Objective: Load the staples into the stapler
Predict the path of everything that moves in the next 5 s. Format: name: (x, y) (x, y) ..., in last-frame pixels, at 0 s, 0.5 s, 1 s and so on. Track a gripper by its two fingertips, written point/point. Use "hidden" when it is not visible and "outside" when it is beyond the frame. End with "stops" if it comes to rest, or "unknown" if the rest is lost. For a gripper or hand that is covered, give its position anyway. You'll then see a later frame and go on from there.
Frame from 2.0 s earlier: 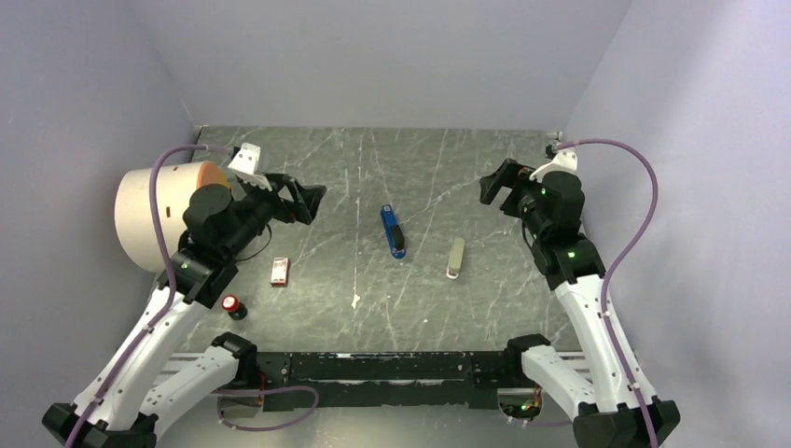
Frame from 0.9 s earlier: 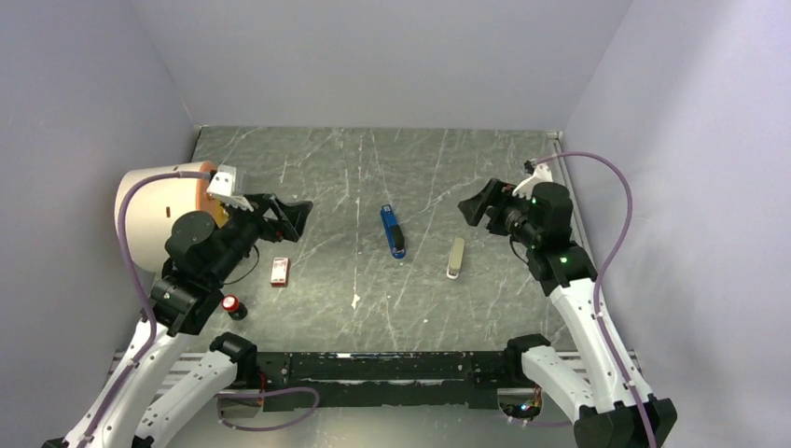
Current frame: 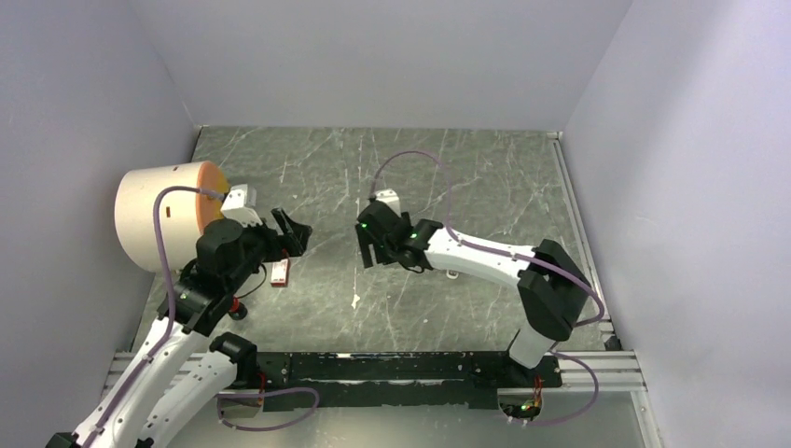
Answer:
red and white staple box: (279, 271) (279, 271) (279, 271) (292, 269) (305, 267) (321, 270) (336, 276) (344, 278) (344, 278) (345, 280) (348, 286)
blue stapler: hidden hidden (392, 231) (395, 233) (397, 234) (403, 234) hidden hidden (408, 224) stops
robot's left gripper: (277, 231)/(309, 227) (263, 269)/(294, 254) (266, 276)/(289, 268) (283, 267)/(295, 263) (302, 266)/(314, 264) (322, 269)/(334, 269) (338, 274)/(353, 277) (331, 264)/(356, 264) (315, 274)/(332, 269) (310, 286)/(328, 279) (321, 288)/(327, 286)
robot's right gripper: (368, 256)/(396, 249) (354, 260)/(372, 258) (349, 265)/(367, 264) (355, 262)/(375, 260) (368, 259)/(388, 253) (381, 246)/(405, 240) (388, 257)/(411, 252) (371, 257)/(390, 256) (344, 258)/(356, 258) (324, 263)/(338, 262) (348, 274)/(353, 273)

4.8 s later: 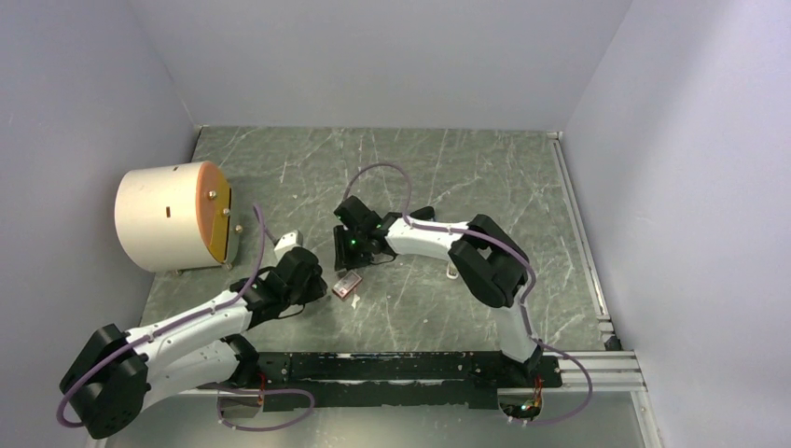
robot's left gripper: (317, 288)/(326, 285) (328, 292)/(333, 291) (316, 280)/(321, 278) (313, 287)/(318, 284) (313, 292)/(318, 289) (315, 295)/(321, 291) (322, 295)/(336, 286) (338, 294)/(342, 291) stops
robot's right gripper: (336, 269)/(346, 268) (357, 270)/(364, 268) (349, 281)/(355, 260) (352, 303)/(347, 281) (350, 301)/(346, 280) (347, 303)/(343, 287) (349, 302)/(346, 291) (347, 304)/(345, 292) (348, 304)/(347, 292) (346, 305)/(345, 292) (337, 305)/(336, 289)

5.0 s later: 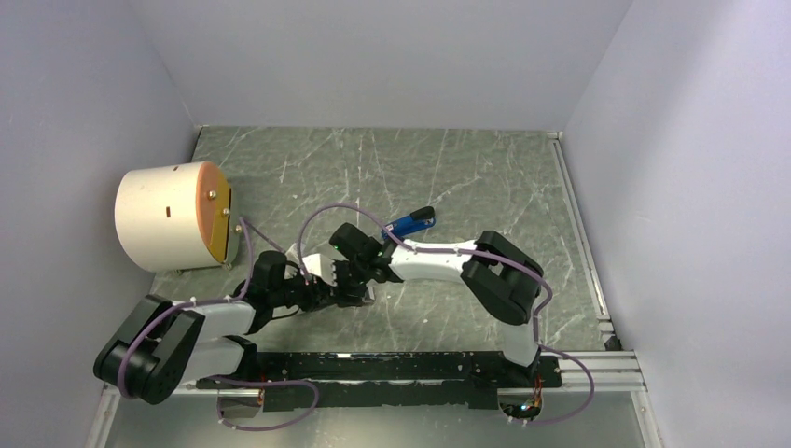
robot's left gripper: (342, 298)/(344, 297) (333, 296)/(343, 290) (324, 295)/(335, 289) (329, 298)/(336, 294) (329, 297)/(337, 293) (332, 296)/(336, 293) (334, 296)/(338, 294) (336, 298)/(337, 298) (334, 296)/(339, 294) (341, 302)/(344, 300) (343, 302)/(343, 302)
robot's right gripper: (339, 306)/(337, 287) (352, 286)/(360, 262) (361, 272)/(383, 261) (363, 289)/(376, 283) (363, 292)/(378, 285) (369, 294)/(375, 291) (373, 293)/(374, 293) (376, 292)/(376, 292) stops

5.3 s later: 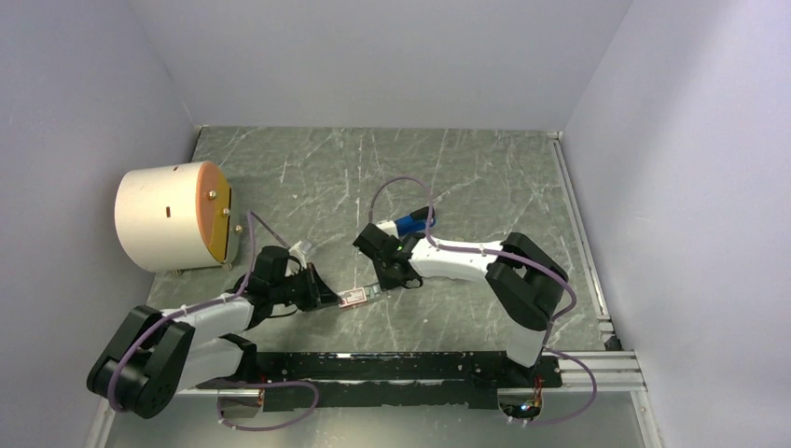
red and white staple box: (352, 297) (343, 298) (341, 298) (342, 298) (343, 296) (344, 291) (337, 267) (336, 260) stops
inner tray of staples: (368, 292) (374, 290) (374, 291) (374, 291) (374, 290) (372, 288) (371, 274) (372, 257) stops
robot's left gripper: (340, 301)/(340, 300) (323, 300)/(327, 298) (309, 297)/(326, 289) (321, 305)/(332, 303) (330, 314)/(343, 312) (335, 299)/(348, 296) (323, 276)/(338, 270) (321, 264)/(336, 257) (317, 258)/(340, 251) (324, 248)/(350, 247) (334, 261)/(356, 261)
robot's right gripper: (389, 285)/(389, 285) (390, 284)/(396, 281) (382, 283)/(398, 277) (384, 302)/(388, 301) (375, 302)/(383, 300) (373, 296)/(379, 294) (370, 281)/(376, 281) (366, 260)/(373, 260) (407, 219)/(424, 223) (448, 252)/(474, 259) (455, 268)/(464, 270)

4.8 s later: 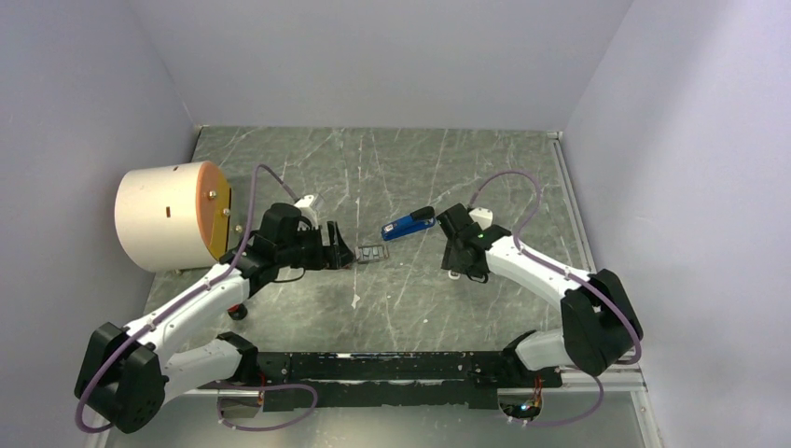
beige stapler: (455, 257) (452, 260) (434, 262) (429, 262) (428, 263) (430, 265) (432, 270) (434, 274) (434, 277) stops
robot's left gripper: (331, 258)/(354, 258) (345, 275)/(366, 275) (390, 288)/(407, 288) (417, 276)/(425, 277) (418, 274)/(422, 274) (418, 276)/(419, 276) (413, 289)/(414, 289) (413, 296)/(414, 296) stops
robot's right gripper: (451, 267)/(468, 271) (450, 269)/(459, 272) (435, 272)/(442, 277) (429, 273)/(435, 279) (429, 273)/(435, 279) (437, 270)/(444, 277) (457, 252)/(464, 258) (454, 252)/(462, 256) (444, 259)/(459, 267) (431, 267)/(450, 276) (426, 276)/(444, 284)

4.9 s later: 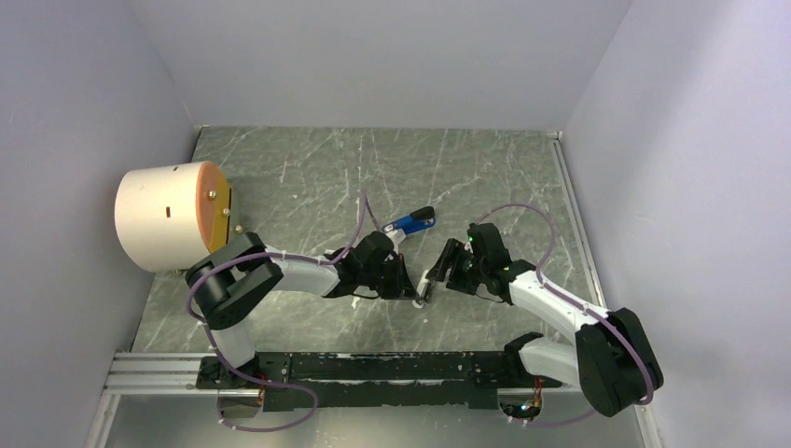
beige stapler: (431, 281) (430, 281) (430, 280) (437, 274) (464, 264) (470, 262) stops
robot's left gripper: (418, 298)/(418, 298) (418, 298)/(419, 298) (418, 299)/(419, 298) (401, 294)/(415, 292) (390, 272)/(405, 273) (378, 267)/(396, 269) (377, 268)/(395, 269) (374, 268)/(392, 270) (361, 261)/(382, 262) stops
robot's right gripper: (427, 276)/(445, 284) (427, 272)/(438, 278) (425, 276)/(433, 279) (434, 270)/(441, 272) (461, 263)/(468, 264) (466, 264)/(473, 264) (464, 266)/(474, 267) (463, 251)/(484, 254) (445, 206)/(465, 208) (405, 193)/(421, 192) (414, 225)/(427, 222)

